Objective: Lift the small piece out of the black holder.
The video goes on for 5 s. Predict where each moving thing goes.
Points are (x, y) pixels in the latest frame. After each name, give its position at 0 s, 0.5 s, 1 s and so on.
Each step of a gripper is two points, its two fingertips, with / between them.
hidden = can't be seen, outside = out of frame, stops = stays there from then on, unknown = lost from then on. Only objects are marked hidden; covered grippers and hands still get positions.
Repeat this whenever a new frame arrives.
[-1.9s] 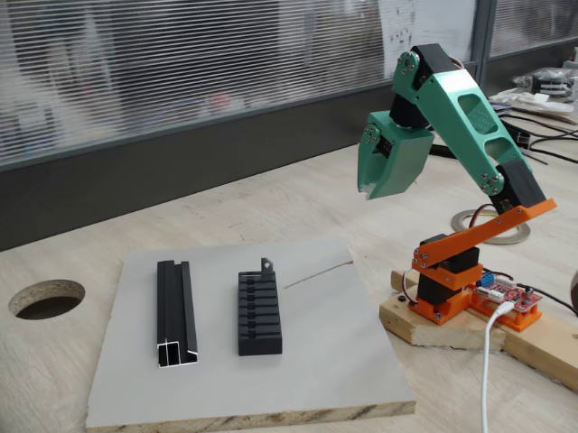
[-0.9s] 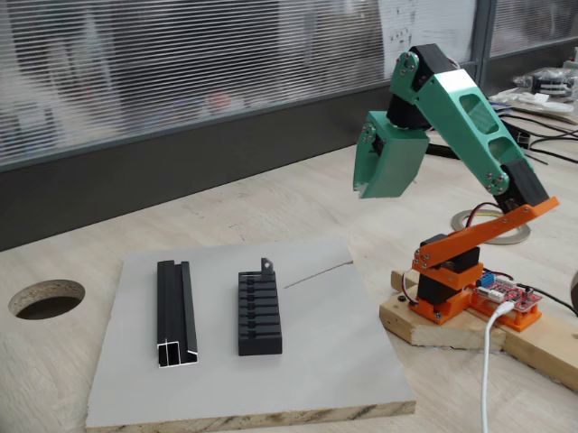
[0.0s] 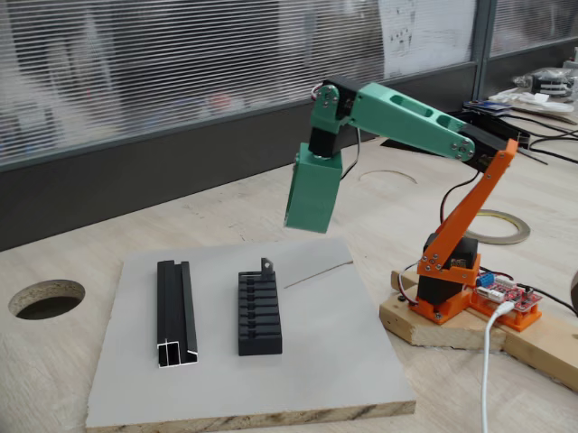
gripper: (317, 244)/(319, 239) (318, 263)/(320, 259) (304, 268)/(307, 260) (299, 267)/(305, 255) (300, 269)/(305, 256) (287, 276)/(293, 263) (297, 295)/(297, 281) (297, 294)/(298, 280) (301, 289)/(303, 276) stops

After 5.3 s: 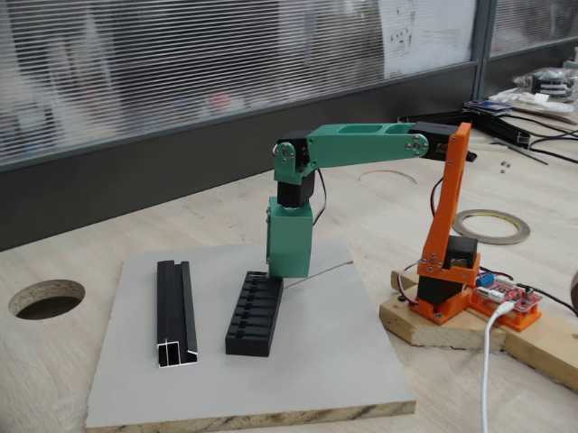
small metal angle bracket: (266, 272) (266, 272) (266, 272) (266, 272) (265, 273) (264, 274) (263, 270) (260, 246) (260, 207) (262, 185) (263, 181)
gripper: (301, 289)/(304, 276) (301, 290)/(306, 277) (301, 290)/(307, 277) (301, 290)/(307, 277) (301, 290)/(306, 277) (299, 288)/(300, 286) (300, 288)/(301, 287) (292, 266)/(293, 265) (286, 224)/(287, 223) (288, 203)/(288, 202) (288, 203)/(288, 202)

